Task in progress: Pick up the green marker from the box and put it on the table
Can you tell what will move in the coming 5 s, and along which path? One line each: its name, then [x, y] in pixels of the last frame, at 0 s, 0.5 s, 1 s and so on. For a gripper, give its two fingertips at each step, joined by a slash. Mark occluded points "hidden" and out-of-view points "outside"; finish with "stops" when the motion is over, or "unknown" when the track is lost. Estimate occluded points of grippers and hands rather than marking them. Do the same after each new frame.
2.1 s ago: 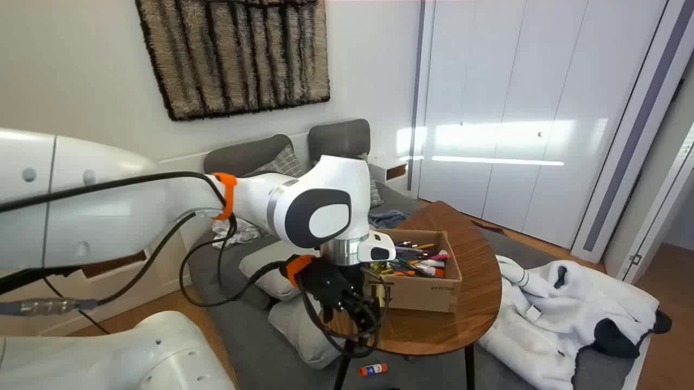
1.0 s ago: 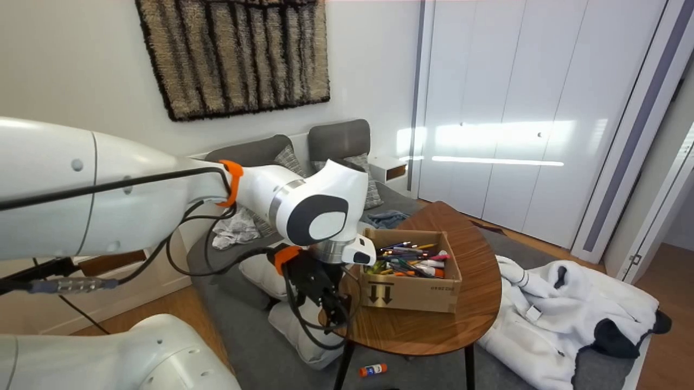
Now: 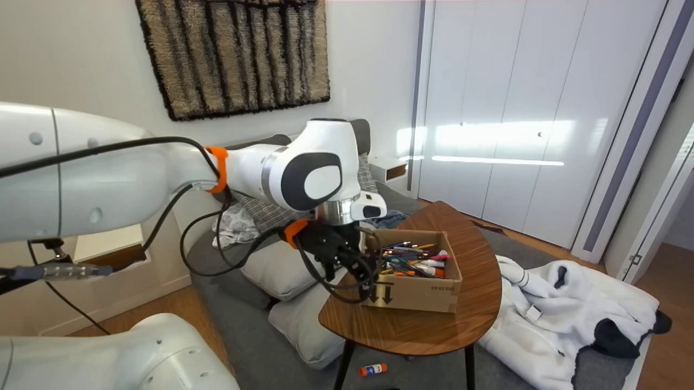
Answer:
gripper: [364, 295]/[334, 280] [406, 264]/[377, 249] [414, 257]/[392, 239] [414, 269]/[395, 249] [419, 271]/[401, 250] [417, 269]/[407, 256] [414, 264]/[413, 262] [414, 264]/[413, 264] [418, 272]/[407, 260] [415, 272]/[409, 265] [414, 270]/[411, 266]

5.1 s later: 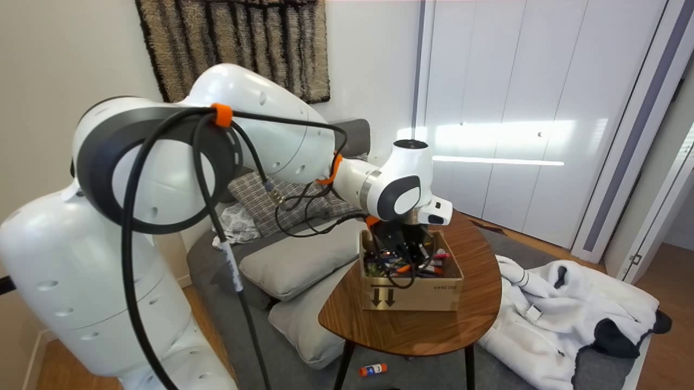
green marker: [411, 266] [412, 264] [412, 263] [412, 263] [412, 263] [411, 258] [410, 249] [421, 272] [430, 294] [428, 310] [424, 323]
gripper: [414, 270]/[411, 266] [413, 264]/[410, 260] [413, 260]/[410, 258] [411, 261]/[410, 259] [410, 262]/[409, 261] [412, 253]/[412, 252] [413, 238]/[412, 237] [426, 262]/[425, 261] [433, 295]/[432, 294] [427, 301]/[426, 300] [421, 310]/[420, 309]

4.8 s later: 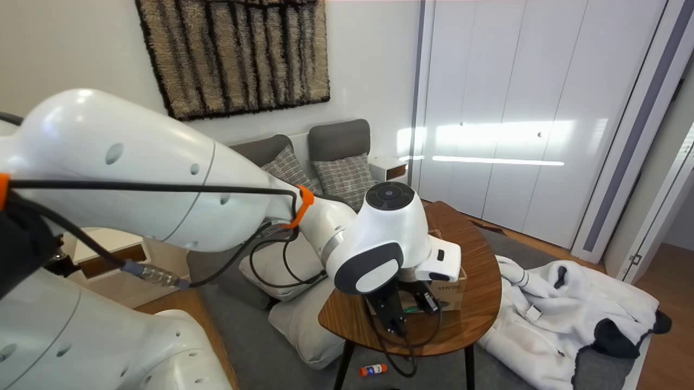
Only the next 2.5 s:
gripper: [423, 306]/[422, 305] [421, 316]/[418, 312] [432, 325]/[416, 303] [436, 327]/[411, 296] [440, 318]/[411, 286] [430, 297]/[401, 266]

